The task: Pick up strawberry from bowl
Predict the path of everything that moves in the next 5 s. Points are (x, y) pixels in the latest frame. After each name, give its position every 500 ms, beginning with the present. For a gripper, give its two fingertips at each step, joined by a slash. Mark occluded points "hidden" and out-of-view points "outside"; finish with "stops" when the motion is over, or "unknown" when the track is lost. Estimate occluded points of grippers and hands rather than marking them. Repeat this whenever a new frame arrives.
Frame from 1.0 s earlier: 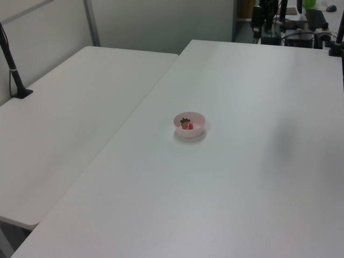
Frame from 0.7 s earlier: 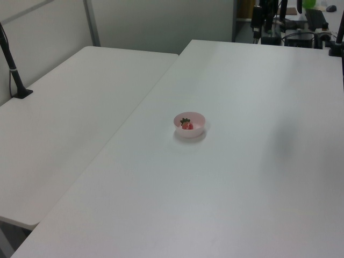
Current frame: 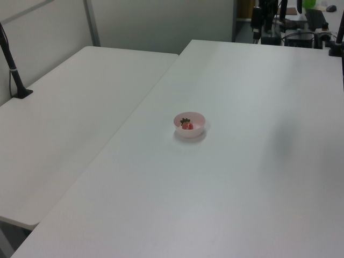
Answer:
red strawberry with green leaves: (187, 126) (187, 126) (187, 126) (187, 126) (187, 126) (187, 126) (188, 125) (190, 124) (191, 123) (190, 122) (202, 93)
gripper: (267, 30)/(256, 39) (251, 42)/(238, 51) (223, 84)/(206, 92) (206, 100)/(187, 106) (200, 116)/(184, 120) (200, 122)/(185, 127) (196, 123)/(188, 126) (197, 124)/(187, 128) (199, 125)/(187, 132) (195, 126)/(188, 130) (202, 98)/(194, 102)

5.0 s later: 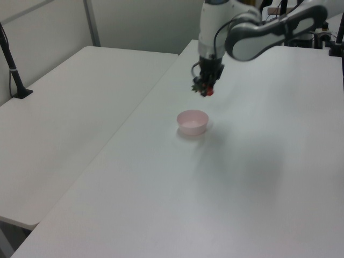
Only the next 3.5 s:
red strawberry with green leaves: (204, 90) (253, 59) (275, 59) (276, 76) (273, 87) stops
gripper: (205, 95)/(198, 99) (257, 59)/(255, 64) (280, 59)/(278, 63) (280, 77)/(279, 81) (279, 75)/(275, 84) (274, 61)/(268, 70) (270, 37)/(260, 45) (264, 26)/(254, 33)

